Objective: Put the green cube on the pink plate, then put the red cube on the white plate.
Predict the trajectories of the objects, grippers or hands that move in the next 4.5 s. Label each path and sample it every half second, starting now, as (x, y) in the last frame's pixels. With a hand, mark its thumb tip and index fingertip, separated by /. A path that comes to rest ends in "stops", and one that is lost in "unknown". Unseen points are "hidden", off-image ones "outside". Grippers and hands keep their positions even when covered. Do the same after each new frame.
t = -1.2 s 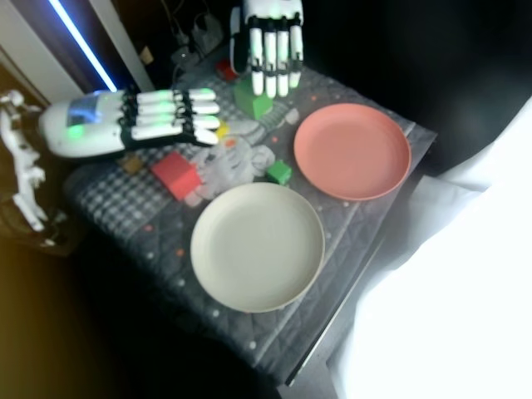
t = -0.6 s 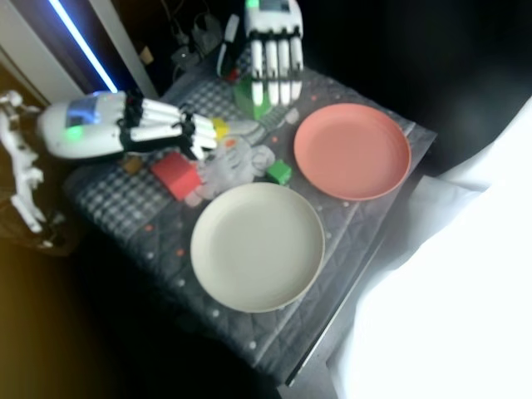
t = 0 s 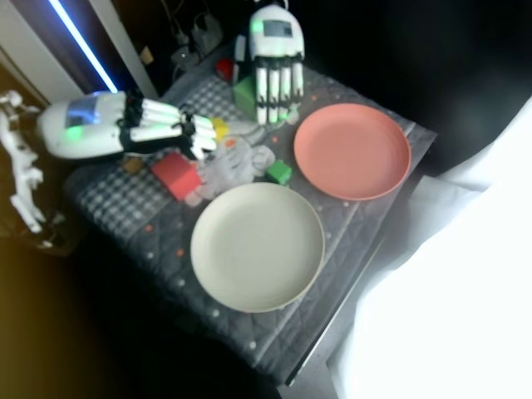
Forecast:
large green cube: (253, 98) (288, 94) (319, 99) (332, 125) (332, 138) stops
large red cube: (176, 175) (176, 175) (176, 175) (176, 175) (176, 175) (176, 175) (176, 175) (176, 174) (181, 174) (191, 177)
left robot hand: (175, 125)/(212, 125) (176, 125)/(214, 123) (177, 126)/(214, 122) (175, 127)/(208, 122) (175, 127)/(207, 122) (178, 136)/(212, 136) (179, 147)/(214, 150) (174, 157)/(210, 158) (176, 161)/(216, 159) (185, 162)/(227, 158)
right robot hand: (236, 82)/(262, 123) (270, 88)/(304, 116) (300, 100)/(340, 118) (313, 126)/(350, 146) (304, 129)/(368, 154) (285, 102)/(356, 109) (273, 81)/(345, 72) (271, 78)/(347, 66) (273, 76)/(346, 63) (277, 73)/(347, 59)

